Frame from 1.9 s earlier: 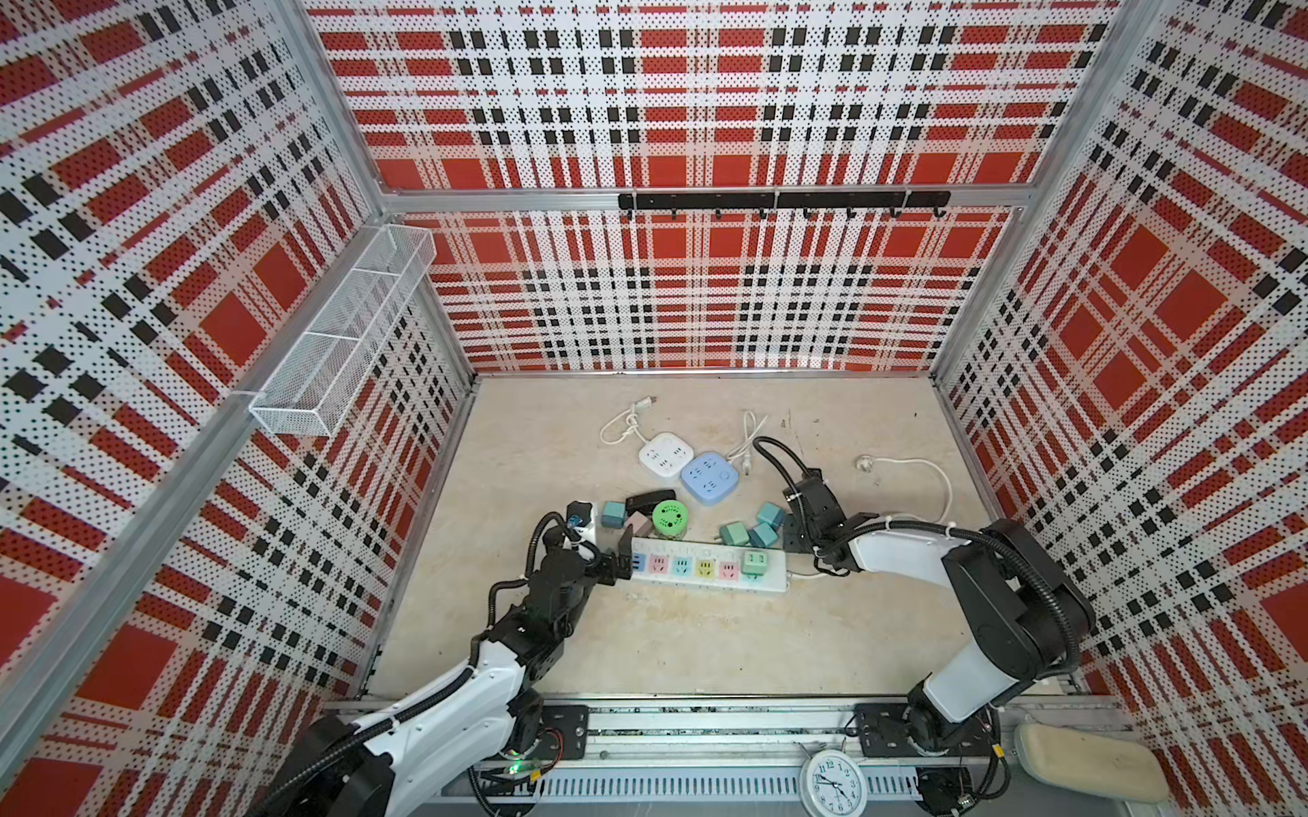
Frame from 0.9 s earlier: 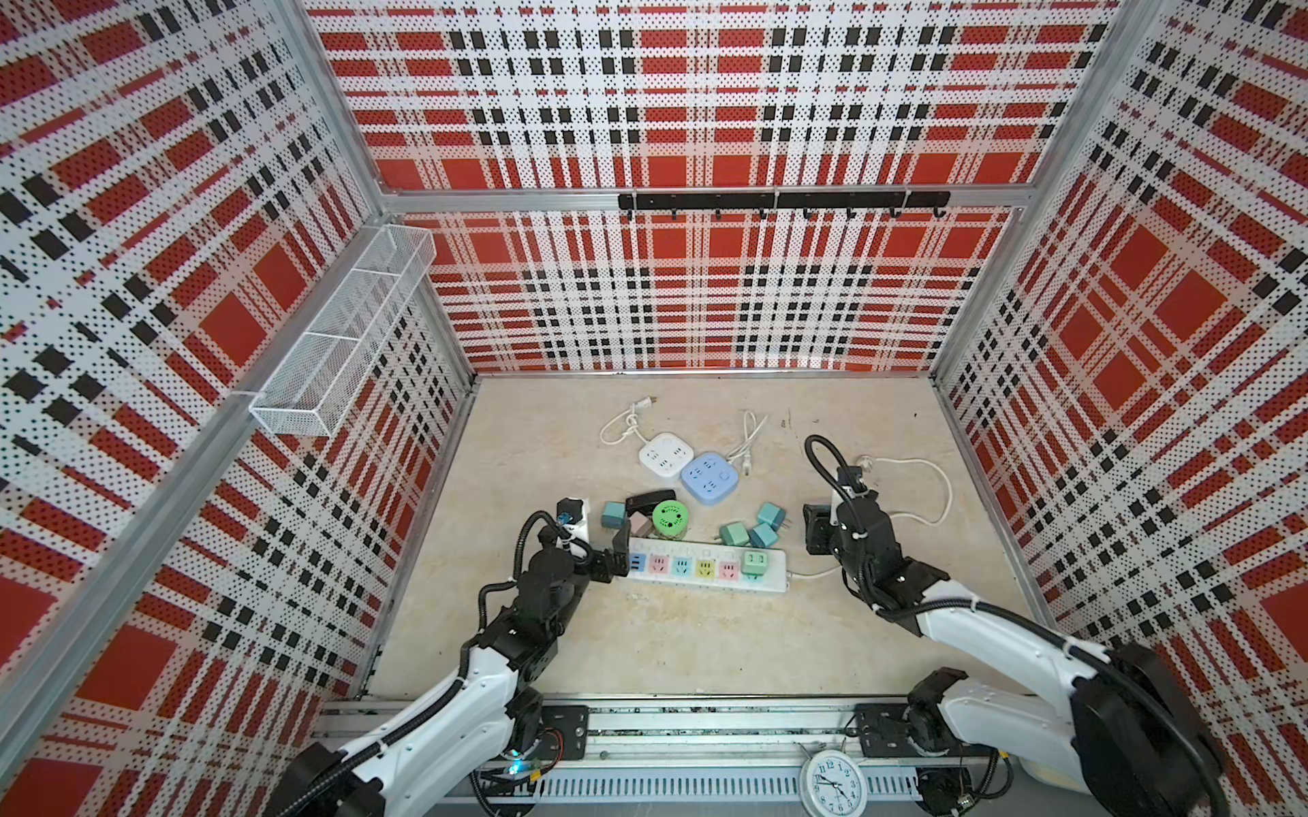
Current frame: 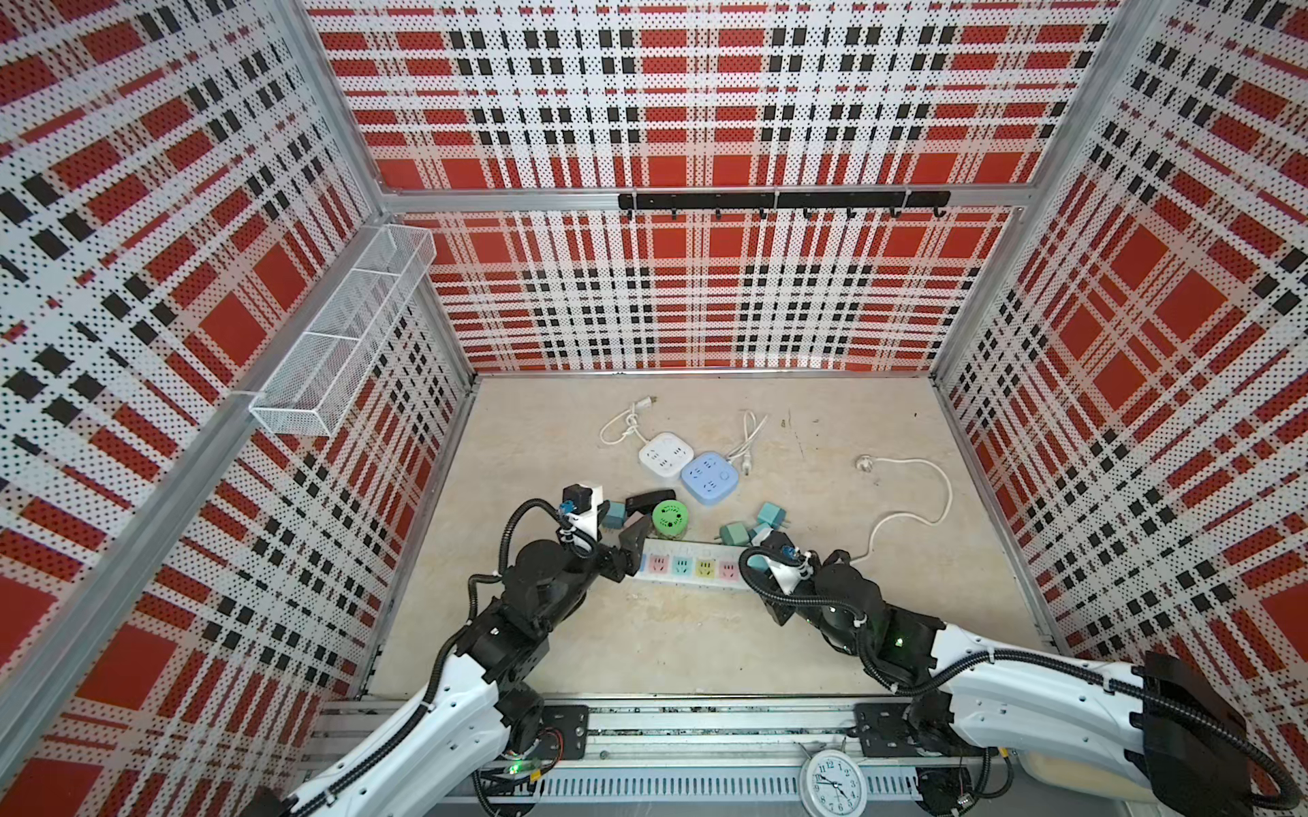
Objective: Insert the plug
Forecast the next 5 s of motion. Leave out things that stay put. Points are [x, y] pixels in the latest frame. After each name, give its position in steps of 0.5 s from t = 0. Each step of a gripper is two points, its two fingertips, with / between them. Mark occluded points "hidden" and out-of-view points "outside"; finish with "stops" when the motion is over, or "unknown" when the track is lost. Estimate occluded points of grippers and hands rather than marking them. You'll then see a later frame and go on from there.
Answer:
teal plug adapter: [758, 562] [748, 568] [747, 570] [745, 572] [742, 572] [742, 573] [726, 597] [697, 634] [687, 642] [676, 649] [671, 650]
robot's left gripper: [610, 505]/[648, 518] [657, 539]/[682, 560] [689, 555]/[711, 580] [703, 551]/[725, 577] [724, 552]/[743, 579] [747, 556]/[760, 574] [747, 557]/[756, 572] [702, 515]/[708, 521] [610, 506]/[650, 519] [575, 530]/[621, 534] [568, 524]/[615, 525]
robot's right gripper: [741, 565]/[757, 548] [735, 575]/[749, 555] [728, 576]/[741, 554] [725, 587]/[736, 563] [723, 586]/[734, 562] [723, 585]/[734, 560] [722, 592]/[739, 555] [728, 583]/[765, 531] [710, 571]/[747, 529] [682, 659]/[705, 618] [674, 681]/[696, 637]

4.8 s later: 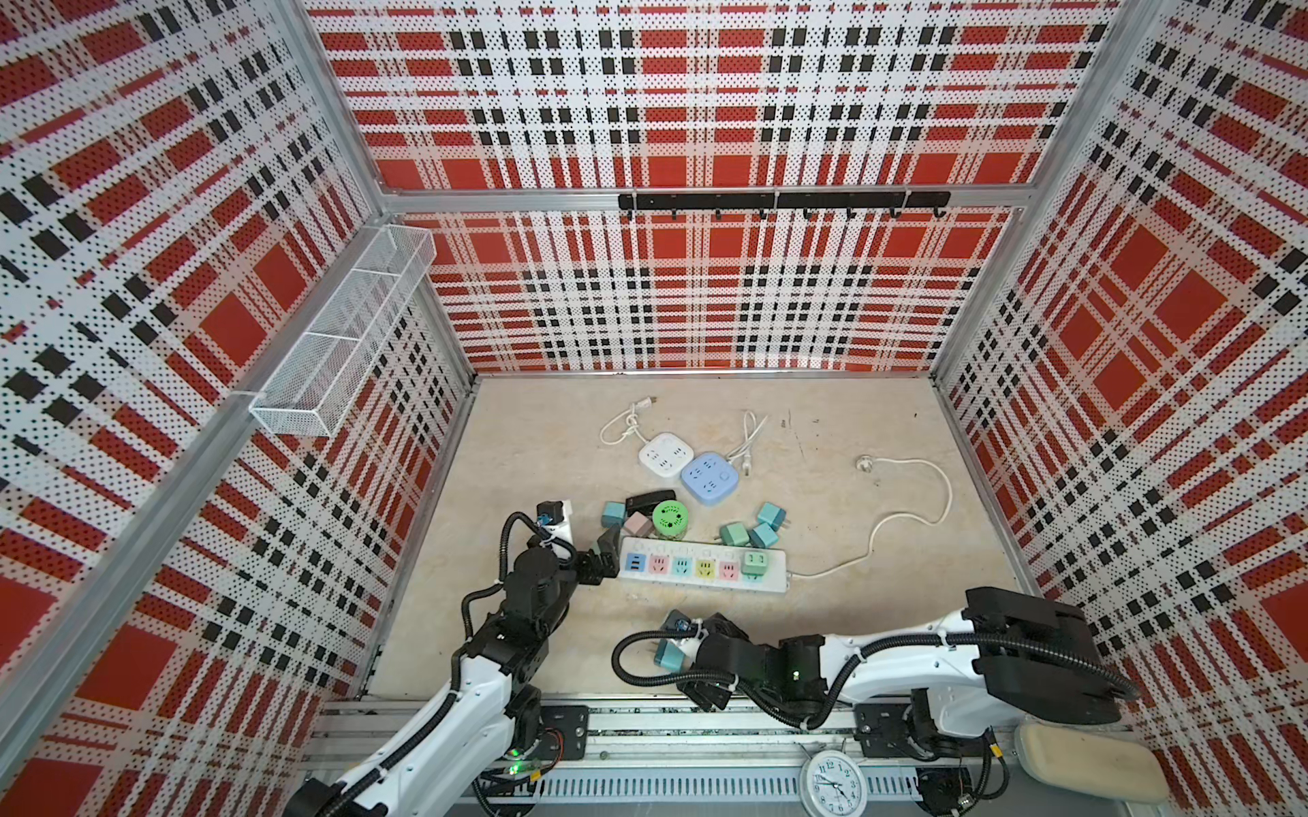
teal plug adapter: [670, 654] [672, 645] [671, 637] [662, 632] [649, 634] [646, 631] hidden hidden hidden hidden hidden
robot's left gripper: [568, 525]/[616, 526] [567, 523]/[615, 524] [566, 523]/[613, 524] [565, 523]/[613, 524] [565, 523]/[612, 524] [565, 524]/[612, 525] [564, 524]/[612, 525] [565, 524]/[612, 525] [565, 524]/[613, 525] [562, 518]/[607, 515] [600, 517]/[640, 527]
robot's right gripper: [676, 674]/[698, 631] [677, 676]/[700, 636] [687, 644]/[710, 612] [675, 628]/[699, 601] [659, 624]/[689, 592] [628, 651]/[667, 610] [630, 655]/[665, 623] [638, 643]/[659, 626] [642, 640]/[660, 625] [675, 580]/[692, 564] [679, 552]/[693, 531]

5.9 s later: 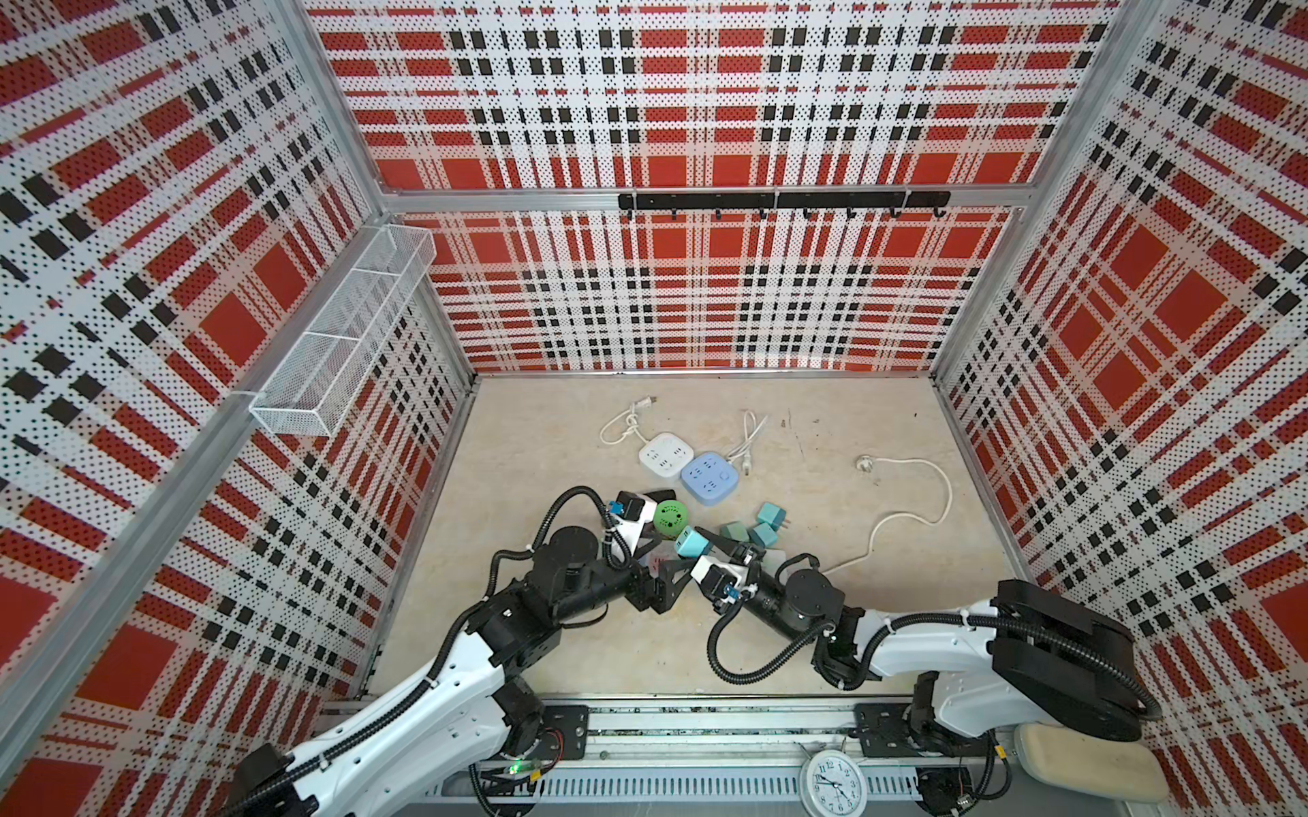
long white power strip: [703, 566] [703, 566] [703, 566] [703, 566] [703, 566] [703, 566] [703, 566] [704, 566] [707, 564] [721, 571] [739, 583]
green plug adapter: hidden hidden hidden hidden hidden [754, 562] [754, 562] [755, 561] [758, 560] [773, 567] [793, 580]
robot's left gripper: [664, 538]/[698, 565] [677, 536]/[702, 555] [697, 544]/[705, 551] [691, 529]/[701, 537] [700, 538]/[707, 552] [720, 551]/[721, 565] [727, 561]/[727, 574] [732, 559]/[731, 572] [735, 556]/[735, 569] [759, 556]/[760, 568] [772, 575]/[773, 588]
robot's right gripper: [680, 555]/[694, 533] [677, 560]/[689, 537] [682, 563]/[694, 540] [699, 569]/[738, 519] [790, 499]/[845, 481] [842, 499]/[891, 502] [830, 505]/[876, 506] stops

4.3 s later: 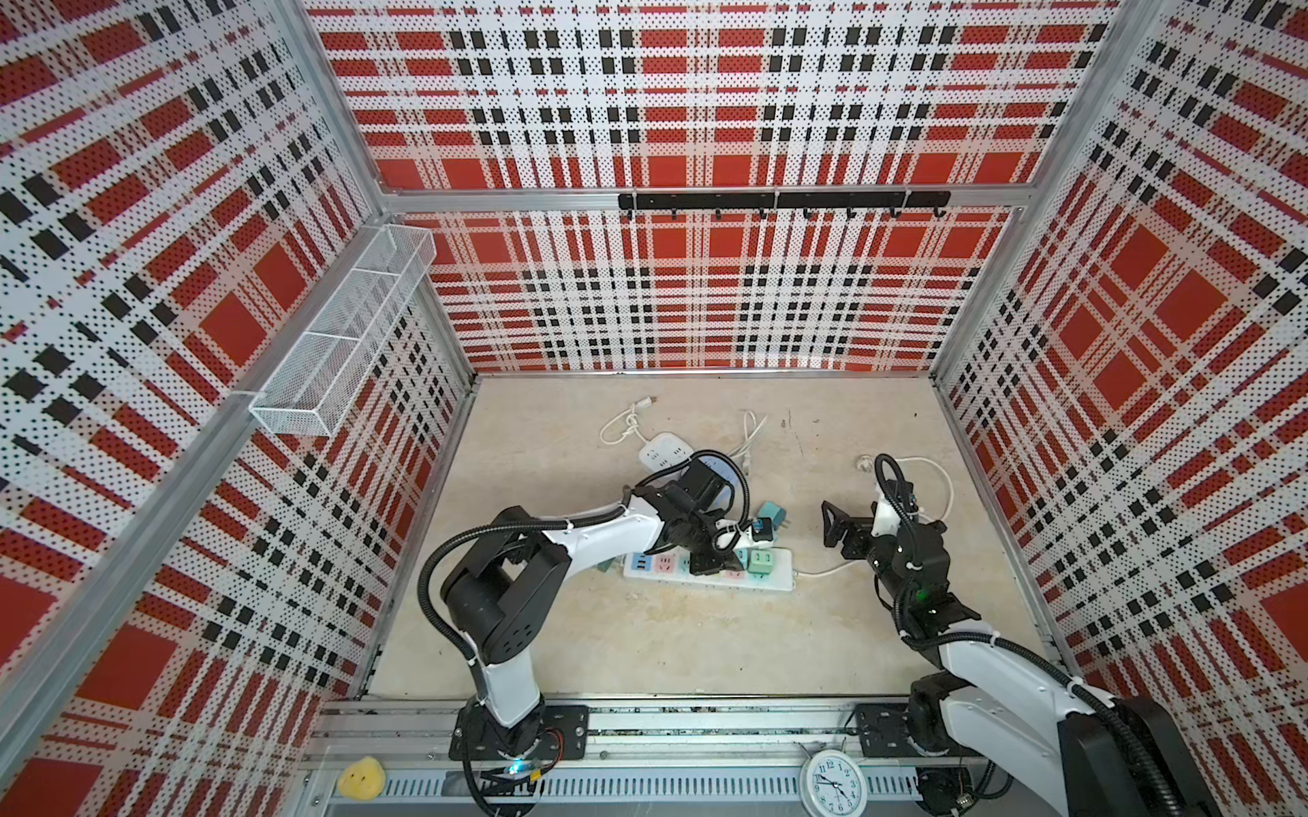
teal plug adapter: [762, 535] hidden hidden hidden hidden hidden [762, 535] [761, 535] [763, 535] [772, 512] [781, 484]
long white power strip: [709, 564] [738, 582] stops
green plug adapter: [760, 560] [791, 578] stops
robot's left gripper: [741, 555]/[741, 568] [771, 572]/[772, 585] [771, 574]/[772, 586] [772, 577]/[773, 590] [769, 570]/[769, 595] [744, 527]/[752, 587] [597, 505]/[644, 529] [553, 528]/[601, 525] stops
robot's right gripper: [824, 504]/[869, 505] [825, 504]/[869, 504] [826, 503]/[871, 504] [825, 504]/[870, 506] [825, 505]/[870, 507] [824, 506]/[869, 508] [795, 493]/[829, 492] [762, 516]/[791, 514] [755, 537]/[790, 531] [777, 531]/[811, 527] [783, 509]/[816, 508]

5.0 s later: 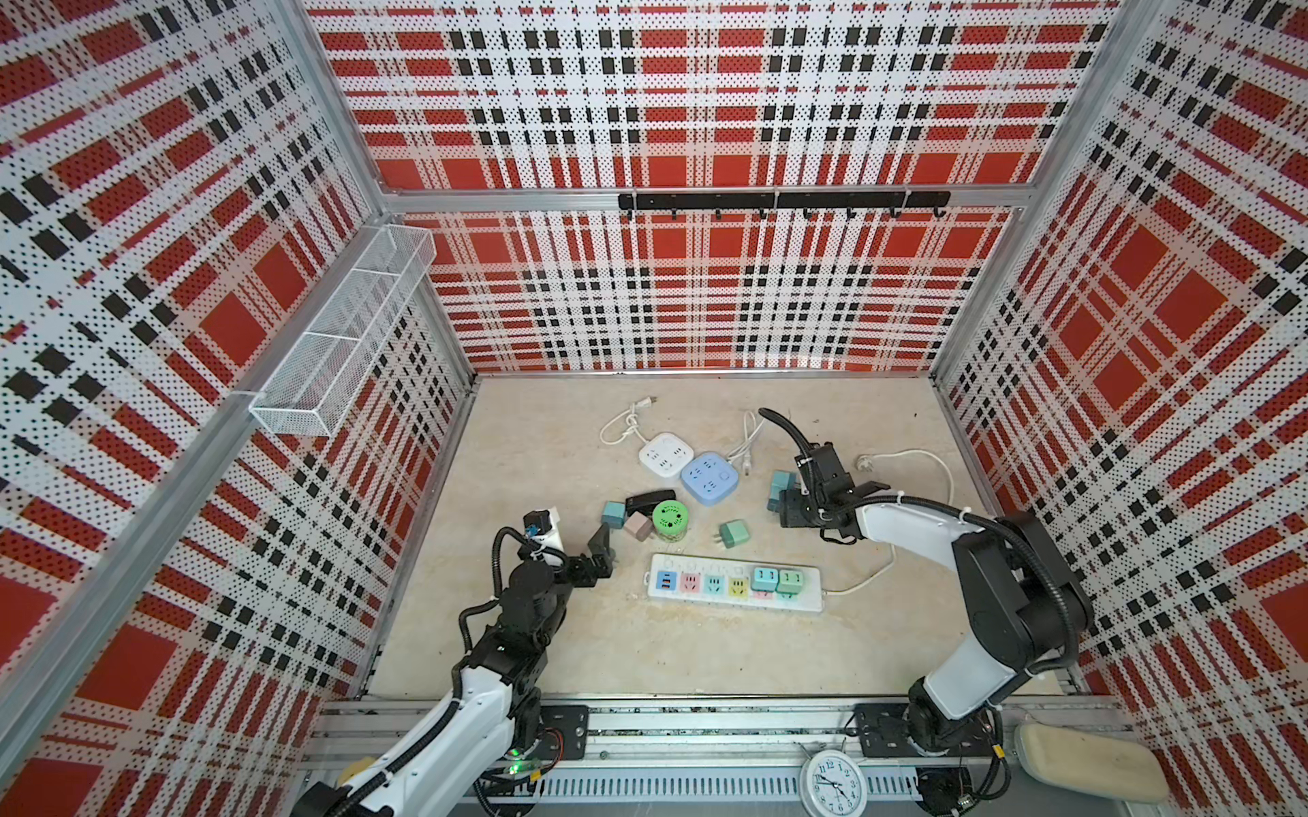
teal plug adapter: [781, 484] hidden hidden hidden [809, 472] [809, 478] hidden hidden hidden hidden [747, 531]
robot's right gripper: [783, 509]/[816, 508] [767, 470]/[799, 468] [774, 480]/[808, 476] [798, 471]/[832, 472] [787, 446]/[821, 448] [783, 461]/[813, 464] [784, 476]/[810, 477] [788, 480]/[809, 480] [791, 481]/[809, 482] [789, 467]/[810, 464] [739, 548]/[756, 532]

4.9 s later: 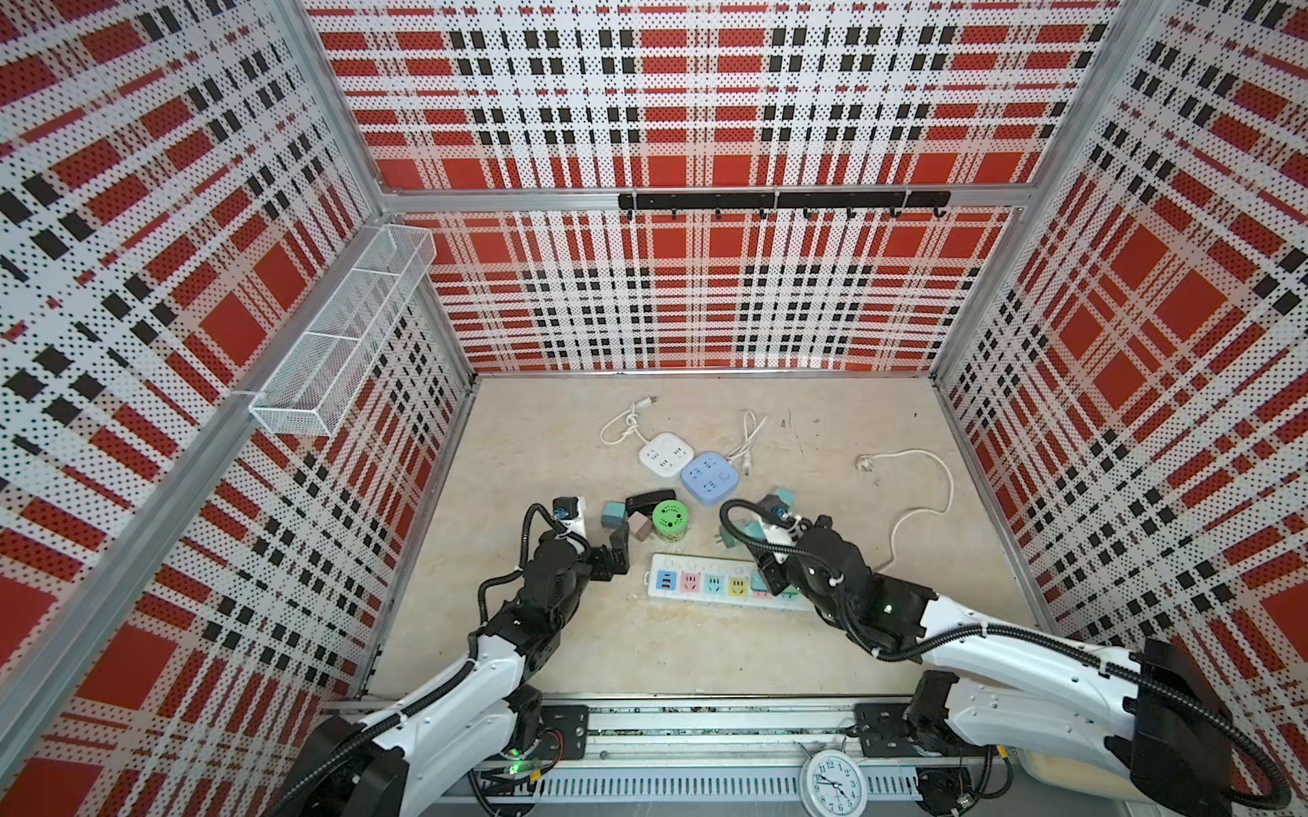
teal plug adapter: [754, 531] [727, 531] [711, 538] [711, 554] [707, 562] [709, 570] [708, 573] [703, 562] [692, 545] hidden hidden
robot's left gripper: [579, 524]/[626, 526] [573, 519]/[621, 521] [576, 520]/[623, 525] [621, 521]/[653, 538] [660, 554]/[687, 580] [675, 547]/[706, 573] [696, 553]/[717, 574] [709, 562]/[715, 569] [683, 535]/[692, 544] [699, 564]/[702, 578] [712, 578]/[713, 592]
robot's right gripper: [746, 532]/[764, 518] [719, 537]/[735, 518] [699, 548]/[713, 527] [700, 569]/[712, 547] [695, 574]/[706, 552] [691, 584]/[702, 560] [696, 586]/[707, 562] [697, 583]/[710, 557] [718, 583]/[755, 532] [807, 510]/[862, 498] [852, 506]/[902, 514]

